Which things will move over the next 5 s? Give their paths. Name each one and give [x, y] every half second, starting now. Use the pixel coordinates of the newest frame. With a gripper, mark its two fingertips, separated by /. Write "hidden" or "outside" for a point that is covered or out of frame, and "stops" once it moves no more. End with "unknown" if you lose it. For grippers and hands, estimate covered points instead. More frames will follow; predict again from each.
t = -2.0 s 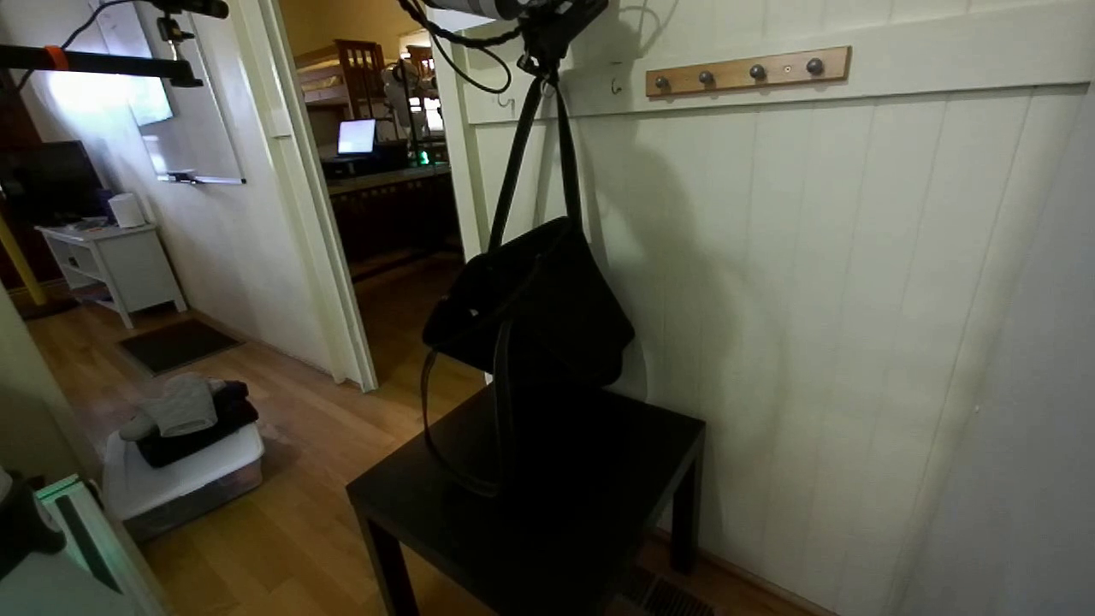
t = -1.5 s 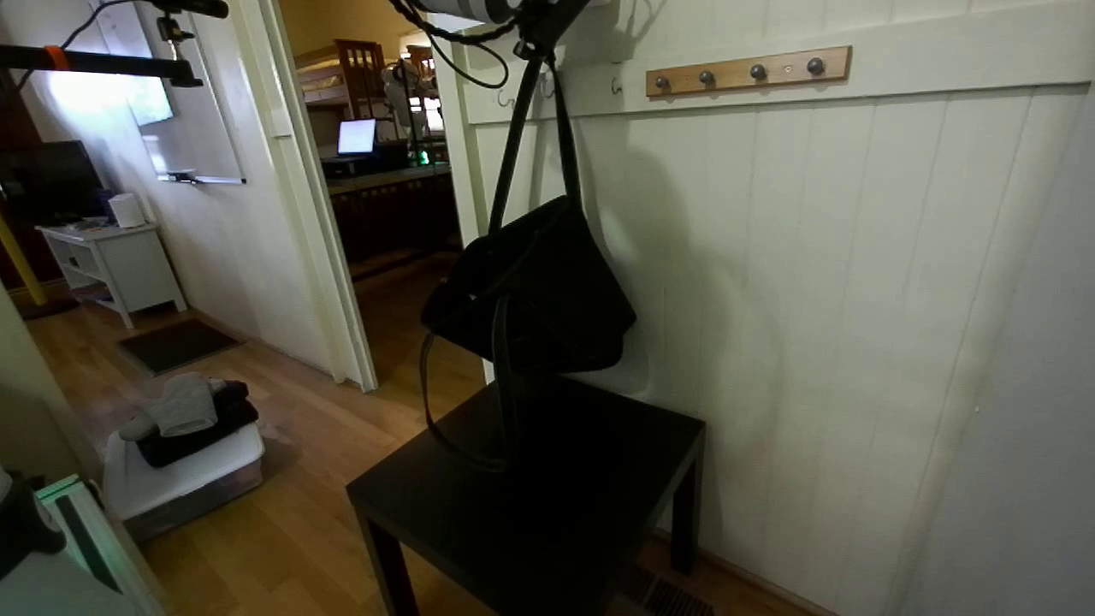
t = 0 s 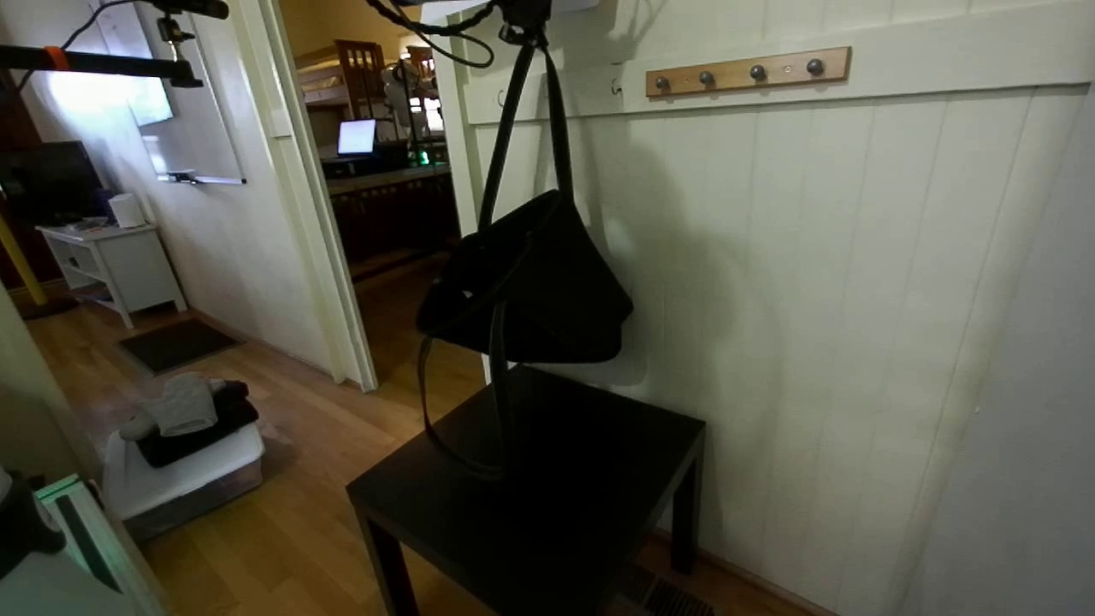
black tote bag: [525, 281] [532, 284] [524, 282] [500, 277] [500, 281] [501, 284] [500, 287] [500, 291] stops
gripper: [546, 44]/[544, 47] [543, 46]/[541, 49] [513, 49]/[511, 52] [498, 48]/[495, 51] [499, 58]/[497, 60] [504, 63]/[502, 65] [503, 69]/[501, 71] [505, 75]/[503, 78] [507, 81]/[505, 83] stops

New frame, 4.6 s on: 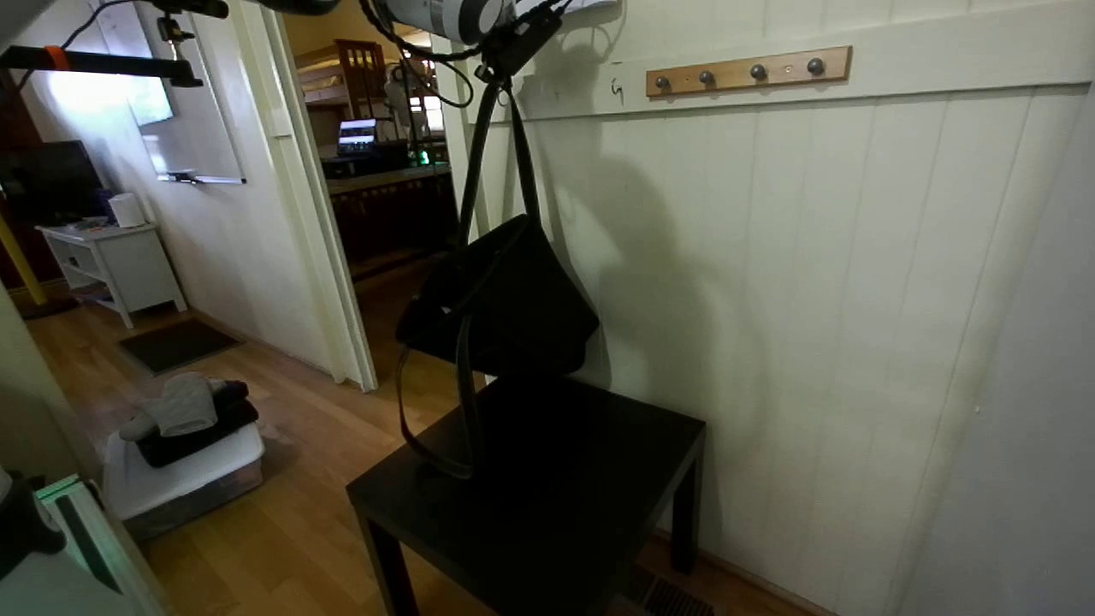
gripper: [508, 87]/[506, 89] [509, 87]/[508, 89] [510, 88]/[508, 90] [509, 89]/[508, 91] [515, 78]/[503, 92] [518, 60]/[494, 88] [510, 71]/[485, 95] [506, 68]/[476, 88] [504, 80]/[470, 95] [505, 81]/[467, 92] [498, 89]/[456, 97]

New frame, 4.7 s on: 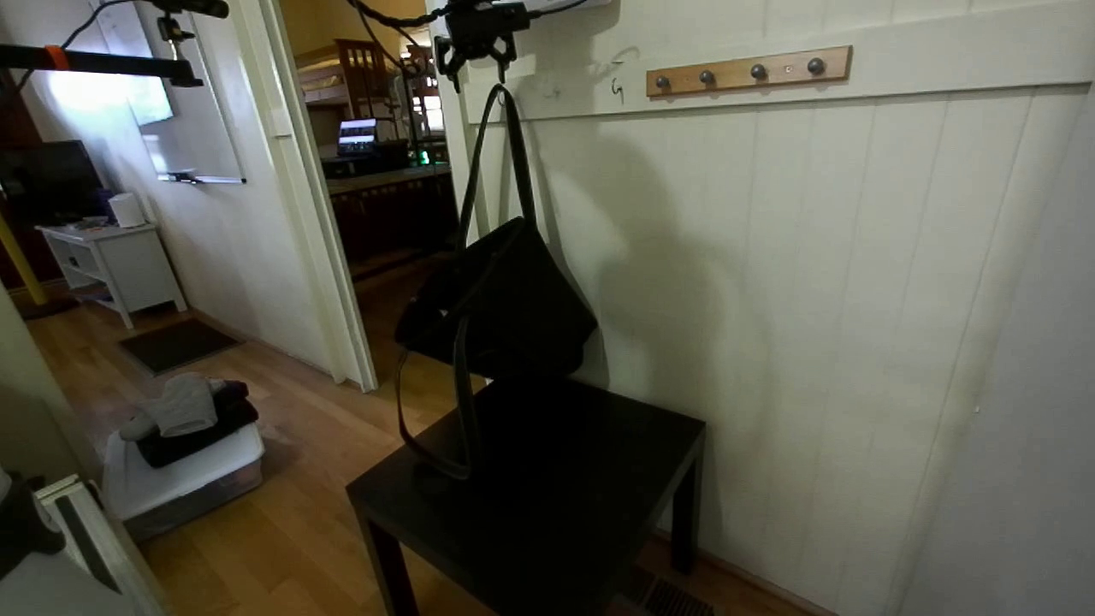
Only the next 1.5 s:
gripper: [502, 83]/[462, 92] [497, 98]/[453, 104] [487, 114]/[440, 117] [482, 119]/[433, 123]

